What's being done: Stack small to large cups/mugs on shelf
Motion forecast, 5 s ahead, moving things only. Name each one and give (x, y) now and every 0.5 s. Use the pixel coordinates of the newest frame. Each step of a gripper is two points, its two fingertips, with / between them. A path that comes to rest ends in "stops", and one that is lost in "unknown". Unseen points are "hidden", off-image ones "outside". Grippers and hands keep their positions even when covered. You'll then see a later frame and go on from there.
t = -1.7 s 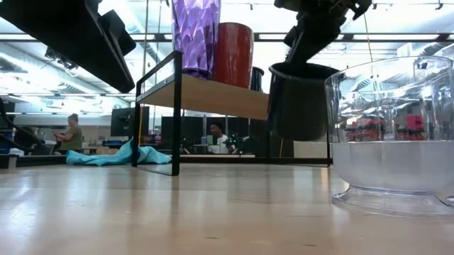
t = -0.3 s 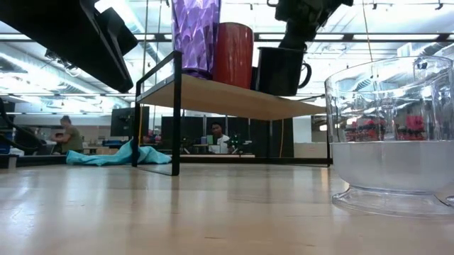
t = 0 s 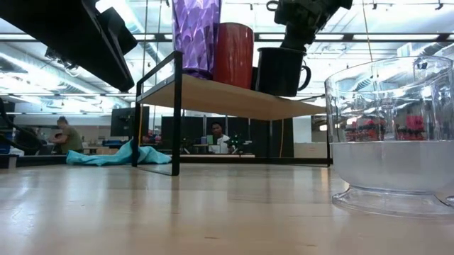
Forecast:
robot's right gripper: (276, 59)/(276, 60) (274, 67)/(274, 68) (269, 69)/(269, 71) (266, 67)/(267, 69) (272, 55)/(272, 58) (317, 33)/(314, 38) (316, 77)/(315, 78) (301, 77)/(301, 78) (296, 76)/(296, 76) (308, 78)/(307, 78) (294, 77)/(294, 77)

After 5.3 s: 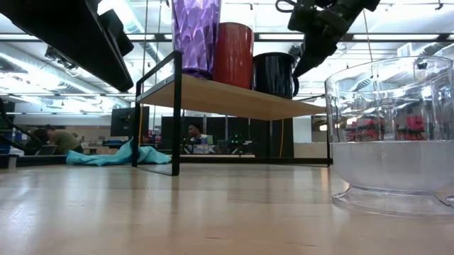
clear footed cup: (392, 136) (392, 136) (392, 136) (392, 136) (392, 136) (392, 136) (392, 136) (367, 137) (326, 85) (292, 30) (277, 12)
robot's left gripper: (127, 87)/(122, 83) (127, 87)/(122, 83) (110, 82)/(104, 77) (81, 44)/(73, 37) (93, 48)/(88, 43) (103, 55)/(98, 50) (102, 58)/(97, 54) (102, 58)/(97, 54) (97, 22)/(92, 18) outside outside
robot's right gripper: (293, 76)/(293, 76) (291, 75)/(291, 75) (297, 77)/(297, 77) (329, 45)/(327, 47) (415, 7)/(393, 23) outside/(422, 7) outside/(403, 72) (420, 78)/(398, 83) (356, 48)/(355, 48) outside outside

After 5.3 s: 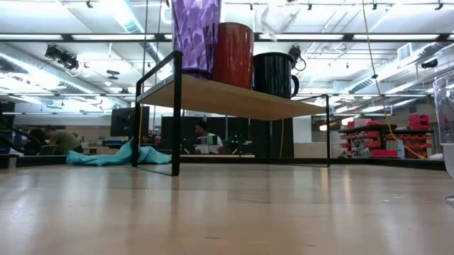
clear footed cup: (278, 16) (270, 49) hidden hidden hidden hidden hidden hidden hidden hidden hidden
robot's left gripper: outside outside (165, 1)/(165, 2) (166, 2)/(166, 3) (166, 3)/(166, 4) (162, 25)/(163, 25) (165, 44)/(166, 44) stops
robot's right gripper: outside (277, 51)/(277, 51) (272, 64)/(272, 64) (272, 64)/(272, 64) (274, 65)/(274, 65) (273, 63)/(273, 63) (277, 65)/(277, 66) (278, 65)/(278, 65) (279, 74)/(279, 75) (276, 79)/(274, 80) (273, 72)/(271, 74)

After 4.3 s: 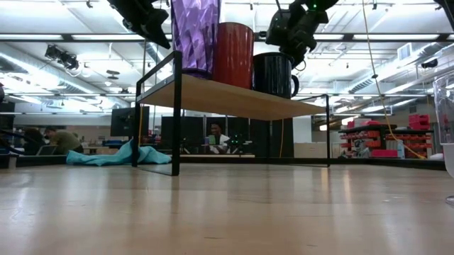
clear footed cup: (450, 136) (450, 136) (450, 136) (450, 136) (450, 136) (450, 136) (449, 136) (447, 135) (446, 134) (413, 113) (359, 80)
robot's left gripper: (168, 46)/(168, 46) (168, 46)/(168, 46) (168, 46)/(168, 46) (167, 46)/(168, 46) (166, 48)/(166, 48) (165, 49)/(166, 49) (165, 49)/(166, 49) (163, 53)/(163, 53) (161, 54)/(161, 55) (160, 55)/(160, 56) (151, 60)/(152, 60)
robot's right gripper: (277, 79)/(276, 80) (275, 78)/(272, 80) (276, 58)/(274, 61) (282, 10)/(276, 18) outside/(346, 17) outside outside outside outside outside (366, 30)/(366, 31)

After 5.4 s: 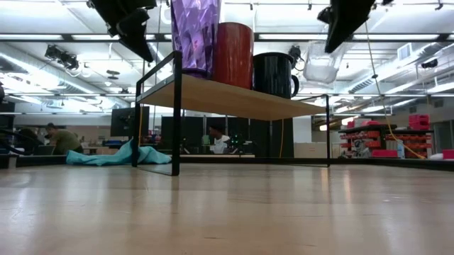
clear footed cup: (323, 64) (319, 80) (311, 81) (309, 85) (307, 88) stops
robot's left gripper: (151, 60)/(151, 60) (150, 60)/(150, 60) (149, 61)/(150, 61) (149, 61)/(150, 61) (149, 61)/(149, 61) (149, 61)/(149, 61) (148, 61)/(149, 62) (144, 58)/(144, 58) (144, 58)/(144, 58) (144, 58)/(144, 58) (141, 54)/(141, 54)
robot's right gripper: (330, 52)/(329, 52) (321, 70)/(321, 70) (314, 72)/(313, 72) (311, 75)/(311, 75) (307, 77)/(306, 77) (301, 77)/(300, 77) (300, 70)/(298, 71) (314, 56)/(313, 57) (333, 83)/(332, 84) (321, 83)/(322, 83) (333, 80)/(333, 81)

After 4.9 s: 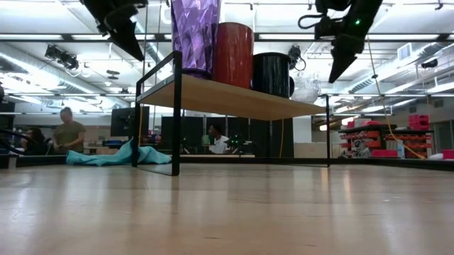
robot's left gripper: (142, 58)/(142, 58) (140, 50)/(140, 50) (133, 45)/(133, 44) (121, 31)/(121, 30) (116, 42)/(116, 42) (108, 51)/(106, 50) stops
robot's right gripper: (329, 84)/(329, 84) (324, 43)/(323, 47) (329, 12)/(326, 19) (343, 17)/(340, 22) (363, 22)/(363, 22) (361, 45)/(358, 47) (361, 50)/(358, 52) stops

